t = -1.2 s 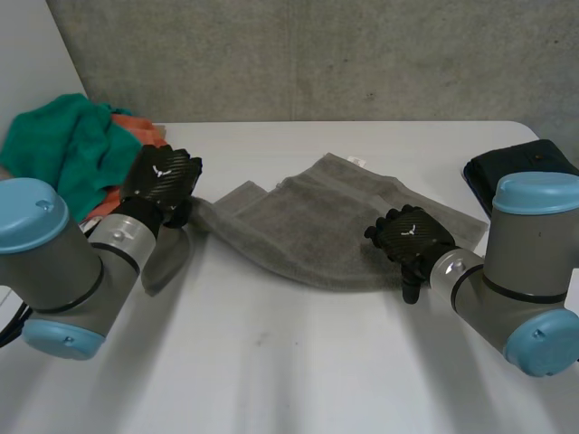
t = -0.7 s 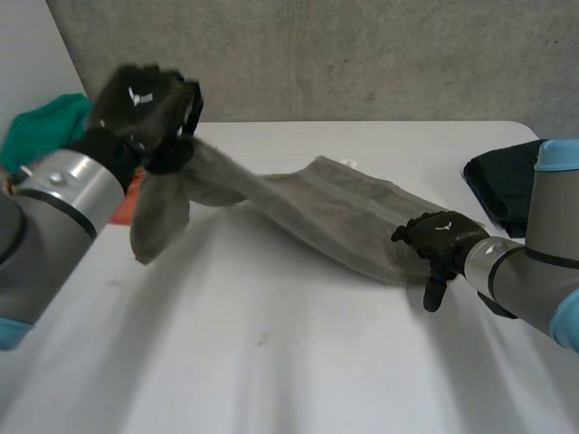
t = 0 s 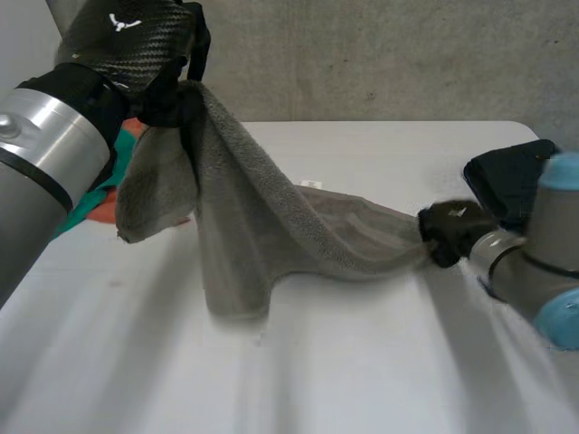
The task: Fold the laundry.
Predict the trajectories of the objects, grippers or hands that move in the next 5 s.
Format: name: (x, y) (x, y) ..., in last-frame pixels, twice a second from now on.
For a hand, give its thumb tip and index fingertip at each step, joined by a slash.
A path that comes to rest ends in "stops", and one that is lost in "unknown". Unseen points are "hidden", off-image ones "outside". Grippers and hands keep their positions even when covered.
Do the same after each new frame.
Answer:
grey towel: (267, 212) (283, 233) (294, 247) (295, 249) (299, 249) (307, 242) (299, 152) (292, 158) (296, 221) (299, 226) (302, 225)
left robot hand: (186, 107)/(194, 81) (189, 145)/(200, 92) (205, 214)/(219, 153) (229, 293)/(246, 252) (228, 280)/(243, 252) (203, 228)/(214, 214) outside (179, 237)/(190, 224) (182, 268)/(203, 223) (179, 283)/(205, 223) (170, 266)/(189, 223)
right robot hand: (438, 259)/(426, 242) (422, 234)/(411, 216) (417, 230)/(405, 213) (430, 257)/(416, 240) (439, 264)/(426, 247) (458, 240)/(441, 222) outside (406, 260)/(389, 241) (409, 276)/(392, 255) (421, 288)/(401, 261) (438, 287)/(414, 253)

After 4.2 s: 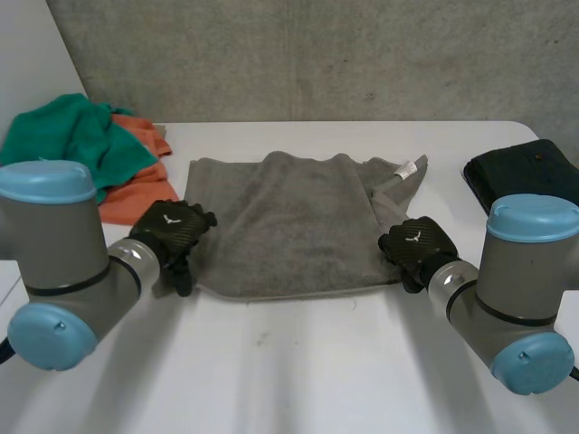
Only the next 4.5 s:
grey towel: (297, 226) (300, 225) (304, 225) (308, 224) (307, 223) (306, 222) (306, 222) (306, 222) (301, 219) (314, 258)
left robot hand: (185, 292)/(214, 222) (175, 275)/(198, 223) (166, 258)/(182, 223) (157, 241)/(166, 223) (157, 240)/(166, 222) (157, 238)/(166, 222) (156, 237)/(164, 221) (155, 234)/(162, 218) (153, 235)/(160, 219) (144, 290)/(156, 272)
right robot hand: (411, 288)/(394, 266) (429, 287)/(407, 257) (446, 286)/(419, 249) (464, 285)/(432, 241) (451, 270)/(423, 231) (439, 255)/(414, 222) (439, 242)/(416, 206) (431, 291)/(401, 251) (436, 258)/(418, 238) (479, 291)/(462, 278)

